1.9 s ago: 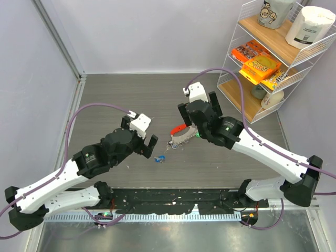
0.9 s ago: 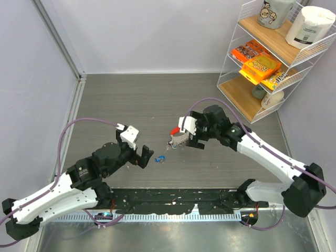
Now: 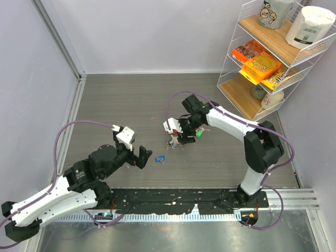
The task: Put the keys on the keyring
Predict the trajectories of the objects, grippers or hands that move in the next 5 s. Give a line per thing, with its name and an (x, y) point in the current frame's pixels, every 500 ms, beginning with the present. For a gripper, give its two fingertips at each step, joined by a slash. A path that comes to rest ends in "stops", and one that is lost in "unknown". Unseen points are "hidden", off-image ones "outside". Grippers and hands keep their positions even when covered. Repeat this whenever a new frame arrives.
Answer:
red-handled metal keyring holder: (183, 135) (183, 135) (183, 135) (183, 135) (183, 135) (183, 135) (183, 135) (184, 136) (184, 139) (183, 148) (198, 146)
robot's left gripper: (135, 140)/(152, 150) (135, 140)/(151, 150) (135, 140)/(151, 150) (135, 139)/(151, 150) (135, 139)/(151, 150) (135, 139)/(151, 150) (135, 140)/(152, 150) (135, 140)/(152, 150) (136, 138)/(152, 149) (139, 140)/(155, 151) (145, 151)/(161, 157)
robot's right gripper: (182, 144)/(178, 133) (180, 146)/(176, 136) (179, 146)/(176, 139) (177, 146)/(174, 140) (177, 146)/(175, 142) (176, 146)/(174, 143) (175, 144)/(175, 144) (178, 145)/(177, 145) (177, 140)/(177, 140) (187, 134)/(188, 133) (205, 134)/(205, 133)

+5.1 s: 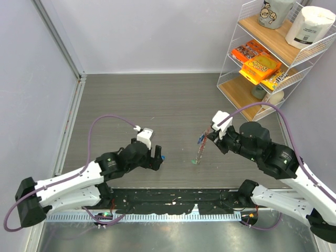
red-handled metal keyring holder: (203, 145) (208, 150) (207, 152) (206, 153) (203, 153) (200, 155) (196, 156) (191, 165) (182, 178) (175, 181) (171, 182)
blue-capped key: (160, 159) hidden (160, 159) (160, 159) (160, 159) (164, 159) (170, 158) (170, 162) (166, 168) (165, 172) (164, 177)
robot's left gripper: (146, 154)/(162, 159) (155, 154)/(170, 157) (156, 154)/(166, 155) (160, 157)/(167, 158) (162, 156)/(166, 156) (165, 155)/(165, 155) (171, 153)/(171, 153) (169, 158)/(169, 158) (166, 162)/(166, 162) (164, 165)/(164, 165) (165, 174)/(165, 174)
robot's right gripper: (208, 135)/(208, 135) (211, 141)/(211, 141) (209, 143)/(209, 142) (208, 143)/(209, 143) (208, 143)/(208, 143) (206, 144)/(206, 144) (201, 148)/(201, 148) (194, 160)/(194, 159) (184, 173)/(184, 172) (176, 175)/(176, 175) (171, 176)/(171, 176)

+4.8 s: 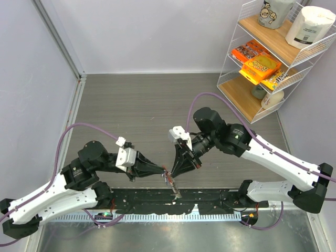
red-handled metal keyring holder: (171, 182) (171, 183) (170, 184) (169, 185) (168, 186) (167, 184) (168, 174) (169, 165) (169, 159) (170, 160) (171, 162)
blue-capped key: (164, 175) (164, 180) (162, 180) (160, 182) (159, 183) (160, 182) (165, 170) (164, 159) (166, 154) stops
robot's left gripper: (165, 170)/(165, 170) (165, 175)/(165, 175) (165, 175)/(165, 175) (164, 177)/(164, 177) (163, 178)/(163, 178) (162, 179)/(162, 179) (164, 172)/(163, 177) (162, 150)/(164, 162) (165, 146)/(167, 158) (167, 149)/(169, 159) (169, 150)/(170, 156)
robot's right gripper: (172, 176)/(172, 176) (172, 177)/(171, 177) (170, 179)/(169, 179) (168, 178)/(167, 178) (166, 177)/(166, 177) (166, 175)/(166, 174) (168, 166)/(167, 166) (171, 158)/(171, 158) (172, 152)/(172, 152) stops

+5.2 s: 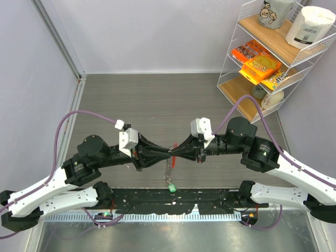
red-handled metal keyring holder: (171, 163) (172, 163) (170, 162) (172, 164) (174, 165) (173, 165) (170, 169) (170, 174) stops
blue-capped key: (168, 155) (167, 154) (168, 156) (169, 159) (170, 160) (169, 164) (168, 168) stops
robot's left gripper: (170, 151)/(171, 155) (168, 150)/(169, 157) (168, 151)/(169, 156) (170, 155)/(170, 155) (172, 155)/(172, 155) (171, 158)/(171, 158) (168, 165)/(168, 165) stops
robot's right gripper: (170, 153)/(170, 153) (170, 153)/(170, 153) (170, 155)/(170, 155) (170, 155)/(170, 155) (173, 158)/(172, 153) (182, 156)/(183, 143) (181, 162)/(181, 151) (177, 168)/(176, 159) (175, 167)/(174, 159) (172, 167)/(171, 161) (171, 166)/(171, 165)

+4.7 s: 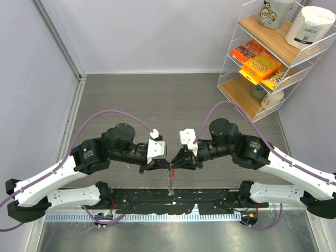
red-handled metal keyring holder: (171, 174) (171, 173) (174, 167) (174, 166) (173, 167) (173, 166) (174, 165) (175, 159) (177, 157) (178, 158) (175, 161)
blue-capped key: (169, 171) (169, 170) (171, 162) (171, 159) (170, 160) (169, 161) (169, 161) (171, 155) (173, 151) (174, 154) (172, 156)
robot's left gripper: (169, 166)/(169, 166) (169, 166)/(169, 166) (167, 157)/(167, 165) (166, 148)/(167, 157) (165, 146)/(166, 156) (169, 150)/(170, 159) (171, 157)/(171, 157) (171, 156)/(171, 156) (170, 157)/(170, 158) (158, 152)/(158, 163) (167, 148)/(167, 160)
robot's right gripper: (172, 167)/(171, 163) (171, 166)/(171, 166) (175, 160)/(175, 160) (176, 157)/(176, 156) (176, 156)/(176, 156) (176, 156)/(176, 156) (175, 156)/(175, 156) (178, 147)/(178, 147) (178, 144)/(178, 144) (180, 147)/(180, 147) (177, 150)/(177, 150)

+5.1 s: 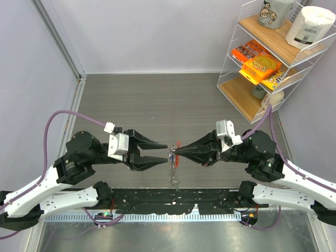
red-handled metal keyring holder: (174, 162) (173, 161) (176, 161) (177, 163) (175, 161) (174, 166) (173, 169) (173, 169) (173, 167) (172, 165) (173, 164)
blue-capped key: (171, 156) (170, 156) (169, 157) (167, 157) (165, 158) (167, 164) (167, 166) (167, 166) (167, 166) (167, 165) (171, 164)
robot's left gripper: (167, 148)/(167, 159) (169, 148)/(169, 157) (171, 149)/(171, 153) (171, 150)/(171, 150) (170, 151)/(170, 151) (172, 161)/(172, 161) (171, 162)/(171, 162) (171, 162)/(171, 162) (171, 161)/(171, 161) (170, 161)/(170, 161) (165, 151)/(166, 159)
robot's right gripper: (175, 151)/(175, 150) (174, 149)/(174, 149) (173, 149)/(173, 148) (172, 149)/(172, 148) (186, 157)/(187, 142) (181, 160)/(181, 147) (176, 161)/(175, 151) (172, 161)/(172, 155) (172, 161)/(172, 158) (171, 159)/(171, 158) (175, 157)/(175, 157)

